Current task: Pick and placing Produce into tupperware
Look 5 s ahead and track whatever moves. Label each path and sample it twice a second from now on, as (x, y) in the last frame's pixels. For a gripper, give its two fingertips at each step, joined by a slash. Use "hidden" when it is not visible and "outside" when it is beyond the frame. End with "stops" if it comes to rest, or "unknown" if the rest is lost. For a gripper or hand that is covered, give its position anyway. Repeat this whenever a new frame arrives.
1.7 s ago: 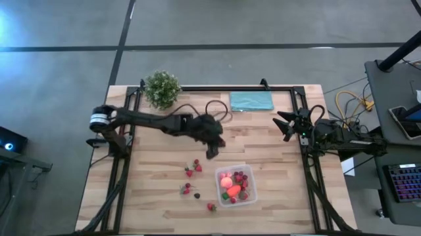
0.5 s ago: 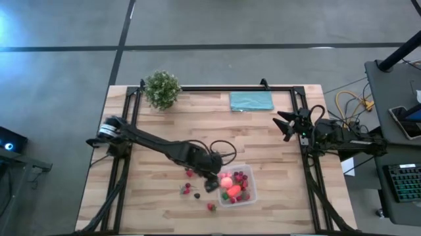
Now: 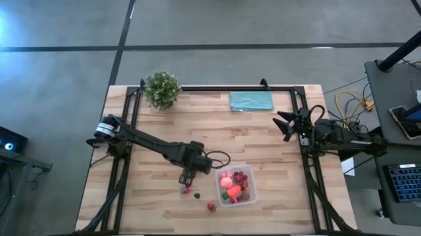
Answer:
robot's left gripper: (199, 161)/(196, 169) (203, 163)/(200, 172) (204, 164)/(200, 172) (202, 163)/(199, 169) (206, 161)/(204, 166) (226, 172)/(223, 179) (241, 178)/(239, 185) (217, 156)/(220, 167) (197, 153)/(205, 159) (193, 156)/(202, 160) (194, 158)/(203, 162)

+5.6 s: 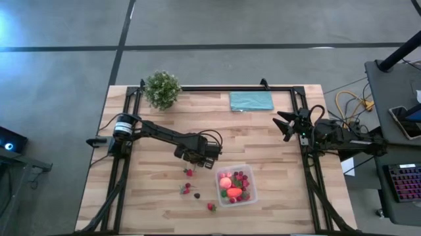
red strawberry: (189, 172) (189, 172) (189, 172) hidden hidden hidden hidden hidden hidden (221, 166) (237, 176)
robot's left gripper: (195, 160)/(200, 162) (208, 158)/(210, 159) (236, 168)/(237, 171) (230, 167)/(234, 173) (186, 166)/(185, 174) (189, 167)/(186, 175) (194, 168)/(191, 175) (192, 167)/(189, 175) (194, 167)/(192, 172) (223, 161)/(221, 166) (237, 170)/(235, 176)

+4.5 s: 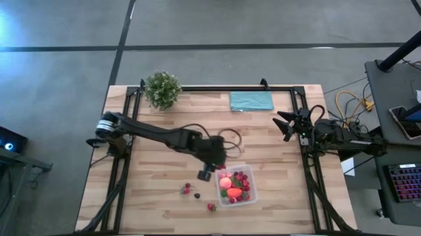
red strawberry: (221, 166) (237, 176) hidden hidden (232, 169) stops
robot's left gripper: (223, 161)/(221, 166) (237, 170)/(235, 176) (232, 171)/(232, 177) (227, 169)/(228, 174) (226, 169)/(226, 174) (223, 166)/(222, 176) (213, 182)/(205, 190) (219, 187)/(214, 198) (206, 203)/(200, 213) (211, 205)/(206, 215) (215, 204)/(210, 214)

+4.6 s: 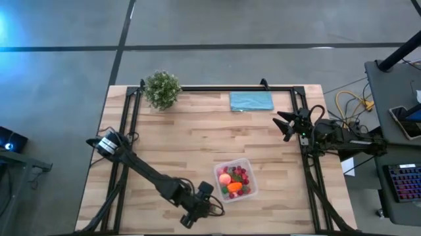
robot's left gripper: (212, 206)/(206, 216) (216, 203)/(211, 213) (217, 202)/(212, 212) (218, 198)/(213, 208) (218, 200)/(212, 210) (218, 203)/(212, 212) (217, 202)/(212, 212) (217, 202)/(213, 209) stops

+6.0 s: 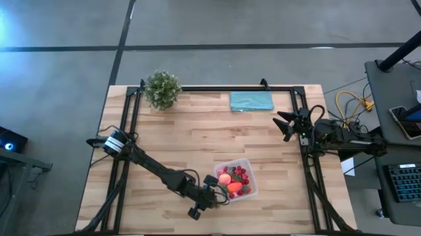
red strawberry: hidden (216, 201) (235, 172) (237, 169) stops
robot's left gripper: (217, 201)/(215, 206) (218, 196)/(216, 201) (235, 173)/(234, 179) (234, 160)/(235, 172) (200, 193)/(195, 203) (201, 189)/(197, 200) (201, 189)/(197, 200) (200, 188)/(196, 199) (200, 190)/(197, 200) (201, 194)/(199, 199) (201, 194)/(200, 198)

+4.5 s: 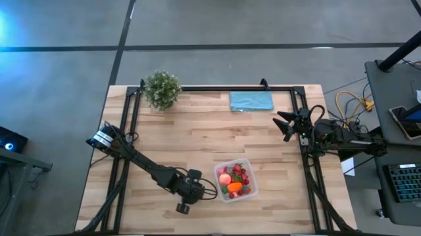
robot's left gripper: (201, 194)/(199, 199) (201, 194)/(200, 198) (206, 196)/(205, 200) (229, 183)/(228, 187) (232, 176)/(231, 183) (208, 183)/(205, 193) (189, 181)/(192, 189) (188, 182)/(192, 189) (190, 182)/(192, 186) (198, 186)/(200, 189) (235, 183)/(236, 187)

